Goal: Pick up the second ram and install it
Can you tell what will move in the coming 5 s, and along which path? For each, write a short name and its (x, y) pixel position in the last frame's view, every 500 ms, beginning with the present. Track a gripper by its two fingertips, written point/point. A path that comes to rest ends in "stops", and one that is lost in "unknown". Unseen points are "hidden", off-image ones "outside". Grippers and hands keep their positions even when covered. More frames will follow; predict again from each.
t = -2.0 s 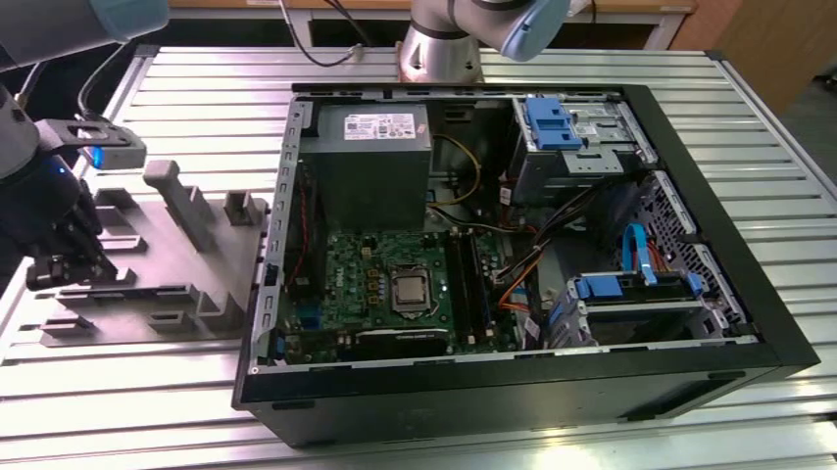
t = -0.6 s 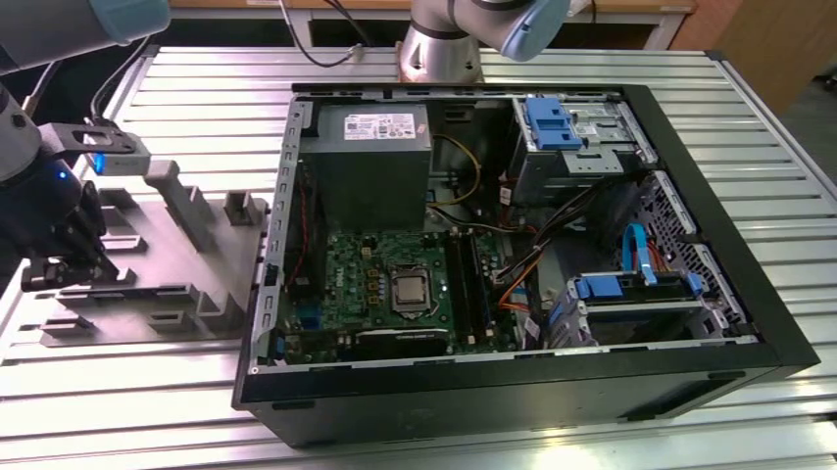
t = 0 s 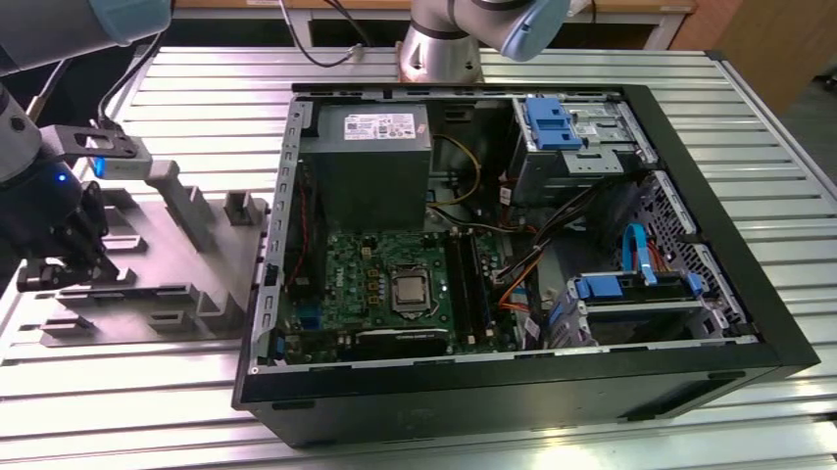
gripper: (104, 283)/(104, 283) (104, 282)/(104, 283) (107, 275)/(101, 291) (110, 275)/(102, 296) (113, 279)/(106, 299) (114, 281)/(108, 302) (116, 284)/(109, 304) (115, 284)/(108, 305) (114, 285)/(108, 304) stops

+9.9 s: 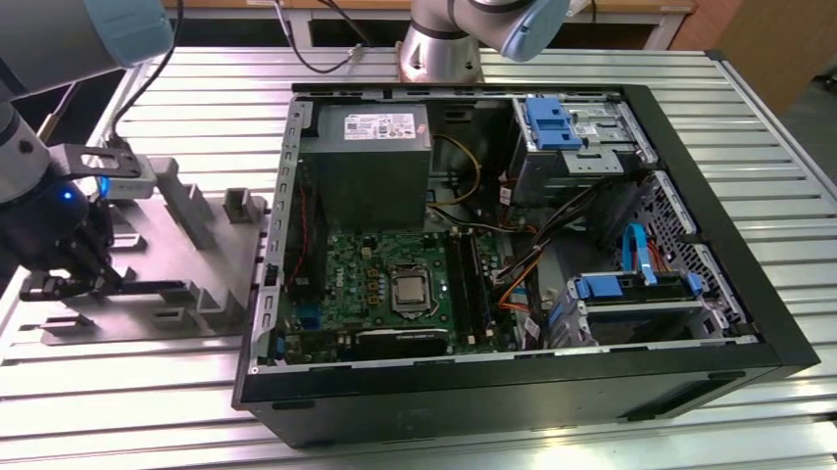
blue RAM stick: (118, 289) (114, 286) (109, 278) (103, 270) (95, 261) (88, 251) (80, 242) (72, 232) (61, 220) (50, 207) (37, 196)
gripper: (108, 291)/(108, 292) (106, 288)/(105, 289) (99, 282)/(98, 283) (88, 272)/(87, 274) (78, 264)/(77, 265) (68, 255)/(68, 257) (58, 246)/(57, 248) (45, 235)/(45, 237) (32, 224)/(31, 225) (17, 210)/(16, 212) (3, 197)/(2, 199)

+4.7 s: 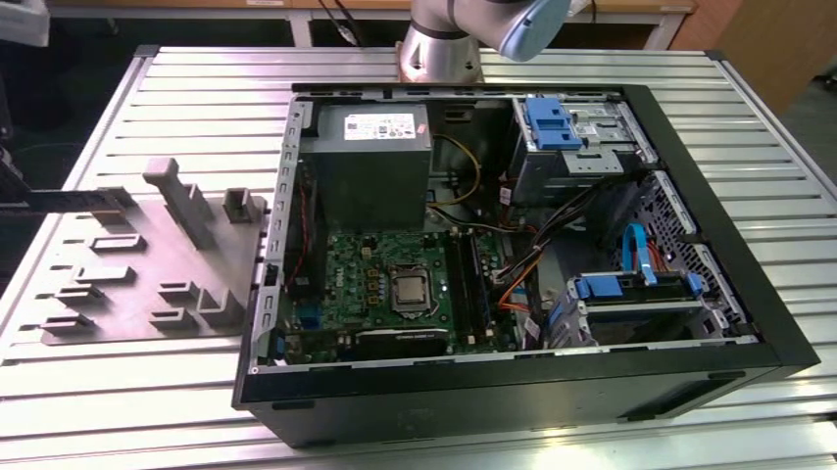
blue RAM stick: (46, 202) (32, 191) (22, 182) (17, 178) (27, 176) (46, 176) (71, 175) (96, 175) (122, 174) (149, 174) (177, 173)
gripper: (11, 205)/(10, 207) outside outside outside outside (12, 177)/(11, 179) (40, 176)/(39, 178) (67, 176)/(66, 177) (96, 175)/(95, 176) (125, 174)/(124, 176) (154, 173)/(154, 175)

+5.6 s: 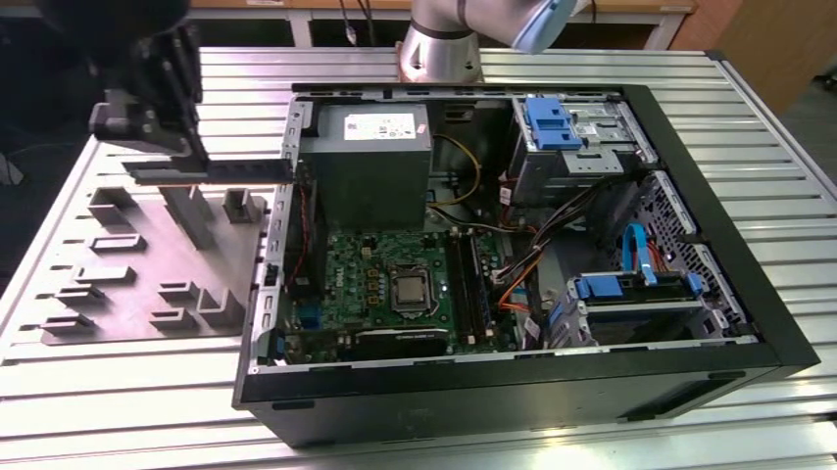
blue RAM stick: (209, 172) (237, 171) (265, 171) (293, 170) (320, 169) (347, 168) (375, 168) (388, 171) (397, 174) (406, 177) (414, 180)
gripper: (189, 172)/(189, 174) (218, 172)/(217, 173) (246, 171)/(245, 173) (274, 170)/(274, 172) (302, 170)/(301, 171) (328, 169)/(328, 171) (355, 168)/(355, 170) (382, 168)/(382, 169) (402, 167)/(402, 169) (402, 168)/(402, 170) (402, 176)/(403, 177)

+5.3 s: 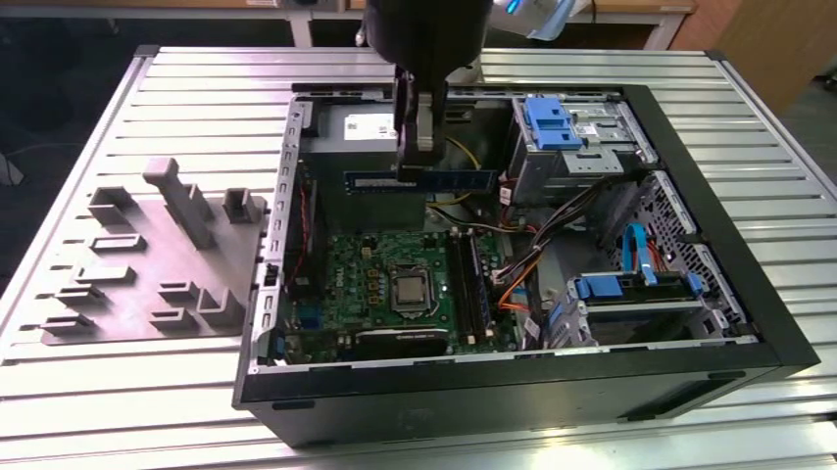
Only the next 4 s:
blue RAM stick: (420, 181) (420, 189) (419, 196) (419, 204) (418, 211) (417, 219) (417, 224) stops
gripper: (403, 180)/(403, 182) (403, 188)/(403, 189) (403, 195)/(403, 197) (403, 202)/(403, 204) (403, 210)/(403, 212) (403, 218)/(403, 220) (403, 226)/(403, 227) stops

